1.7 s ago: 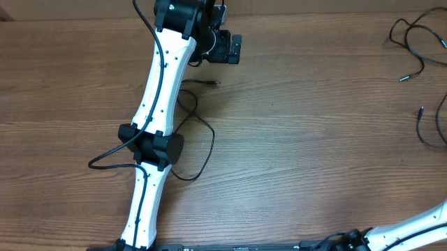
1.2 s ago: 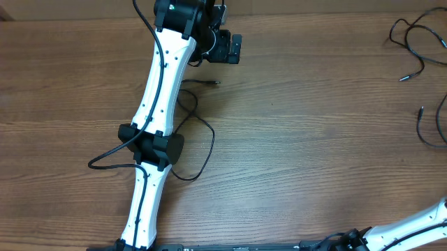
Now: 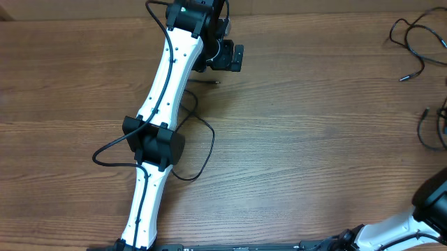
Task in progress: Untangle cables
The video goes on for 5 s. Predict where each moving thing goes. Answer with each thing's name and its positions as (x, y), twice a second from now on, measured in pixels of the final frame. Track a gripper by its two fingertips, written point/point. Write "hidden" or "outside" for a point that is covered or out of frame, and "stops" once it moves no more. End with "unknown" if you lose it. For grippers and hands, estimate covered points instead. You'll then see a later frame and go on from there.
robot's right gripper: outside (435, 109)/(435, 109) (424, 136)/(424, 136) (417, 134)/(417, 134) (406, 134)/(406, 134) (422, 130)/(422, 130) (433, 126)/(433, 126) (435, 130)/(435, 130) outside outside outside

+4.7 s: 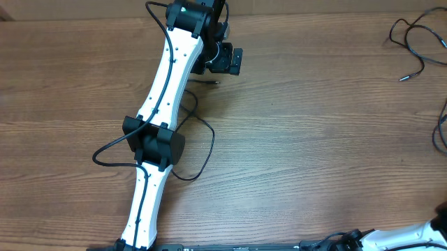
black cable with small plug: (441, 129) (439, 123) (436, 114) (434, 110) stops
thin black USB cable: (191, 128) (191, 128) (191, 128) (191, 128) (191, 128) (191, 128) (191, 128) (191, 128) (188, 127) (200, 96) (251, 77)
robot's left gripper: (206, 71)/(238, 72) (207, 72)/(239, 73) (206, 73)/(239, 74) (206, 74)/(239, 74) (208, 69)/(240, 70) (189, 61)/(222, 59) (127, 45)/(160, 31) (124, 43)/(157, 30) (125, 43)/(158, 30) (126, 40)/(159, 27) (127, 40)/(160, 26)
robot's right gripper: outside outside outside outside outside (411, 74)/(411, 74) (259, 56)/(274, 63) (186, 113)/(209, 98) (195, 121)/(195, 121) (215, 68)/(215, 68) (288, 26)/(288, 26)

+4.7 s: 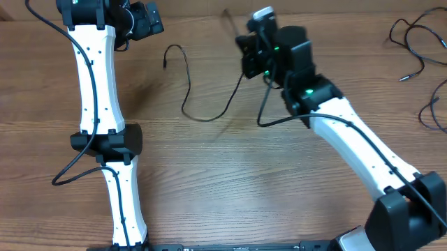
thin black USB cable: (209, 75) (279, 77) (349, 79) (404, 90) (420, 119) (420, 100) (419, 94) (423, 87) stops
robot's right gripper: (242, 40)/(242, 40) (336, 19)/(336, 19) (440, 66)/(440, 66) outside outside outside outside outside outside outside (445, 44)/outside

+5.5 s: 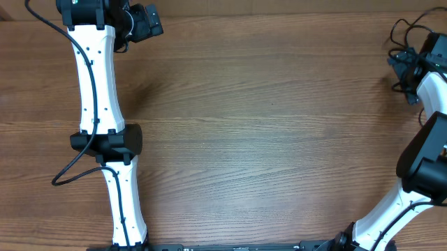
robot's right gripper: (397, 63)/(413, 91) (404, 66)/(421, 93) (405, 86)/(410, 95) (429, 65)/(433, 70) (419, 77)/(419, 77) (436, 94)/outside (420, 95)/(440, 89) (419, 95)/(440, 88) (427, 100)/(446, 88) (437, 86)/outside (434, 89)/outside

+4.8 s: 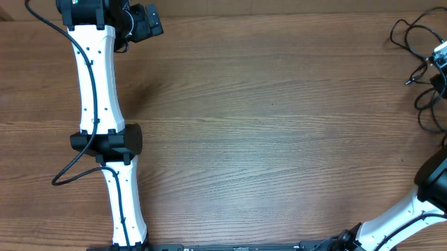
thin black USB cable: (426, 81) (426, 81) (426, 82) (426, 82) (426, 82) (426, 82) (426, 82) (426, 82) (429, 81) (435, 79) (440, 76)
robot's right gripper: (441, 78)/outside (439, 91)/(444, 88) (441, 88)/(441, 88) (442, 83)/(443, 85) outside/(444, 103) outside/(441, 111) (440, 84)/(426, 95) (433, 82)/(422, 92) (422, 87)/(422, 87) outside outside

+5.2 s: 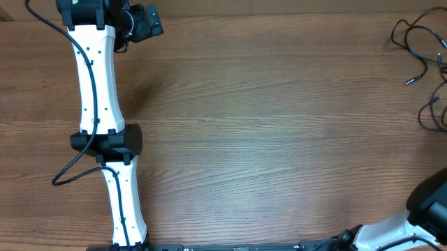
thin black USB cable: (442, 75) hidden hidden hidden hidden (416, 53) (425, 69) (435, 107) (440, 137) stops

